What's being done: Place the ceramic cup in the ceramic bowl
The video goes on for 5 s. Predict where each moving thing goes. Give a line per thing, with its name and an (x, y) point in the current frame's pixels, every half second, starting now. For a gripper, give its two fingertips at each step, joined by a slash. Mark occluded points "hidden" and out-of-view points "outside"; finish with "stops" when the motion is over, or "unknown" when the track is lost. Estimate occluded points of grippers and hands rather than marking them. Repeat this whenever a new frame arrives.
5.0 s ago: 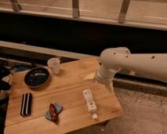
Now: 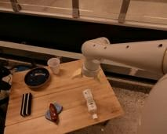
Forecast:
robot's right gripper: (75, 81)/(99, 83) (75, 81)/(98, 82) (73, 80)/(97, 81) (72, 79)/(95, 79) (71, 78)/(95, 78) (71, 77)/(94, 77) (68, 76)/(91, 75) (65, 76)/(88, 74) (62, 77)/(85, 74) (60, 77)/(83, 74) (60, 67)/(82, 64)

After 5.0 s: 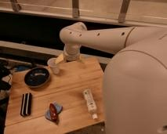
robot's right gripper: (60, 67)/(82, 64) (63, 56)/(84, 57) (59, 58)/(81, 58) (55, 57)/(76, 55) (56, 58)/(77, 55) (55, 58)/(76, 55) (53, 58)/(74, 55) (53, 59)/(73, 56) (53, 59)/(72, 56) stops

